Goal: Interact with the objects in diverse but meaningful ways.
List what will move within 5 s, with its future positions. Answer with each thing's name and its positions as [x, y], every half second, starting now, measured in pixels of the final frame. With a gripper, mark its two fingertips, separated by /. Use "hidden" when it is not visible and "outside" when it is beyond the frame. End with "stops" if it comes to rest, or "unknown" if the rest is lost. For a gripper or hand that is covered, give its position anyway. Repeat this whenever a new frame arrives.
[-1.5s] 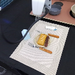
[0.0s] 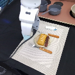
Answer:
gripper: [28, 32]/[30, 23] [28, 32]/[27, 23] [28, 32]/[27, 23] [27, 32]/[26, 23] [26, 33]/[24, 24] [24, 34]/[23, 26] [22, 35]/[22, 27] [23, 35]/[23, 27] [23, 36]/[23, 27] [23, 36]/[22, 28] [24, 34]/[24, 29]

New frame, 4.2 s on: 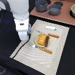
light blue toy carton: [26, 35] [26, 35] [27, 33] [28, 33] [26, 34] [27, 42] [29, 50] [31, 56] [32, 58] stops
gripper: [23, 36]/[23, 28] [23, 36]/[23, 29] [25, 33]/[24, 28] [26, 32]/[25, 26] [22, 32]/[23, 26] [22, 39]/[23, 32] [25, 51]/[26, 43] [27, 57]/[28, 49] [27, 58]/[28, 51] [25, 58]/[26, 51] [25, 60]/[26, 49]

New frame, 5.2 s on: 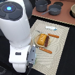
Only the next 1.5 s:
gripper: [25, 61]/[27, 49] [23, 60]/[28, 46] [21, 49]/[30, 35] [35, 35]/[43, 24]

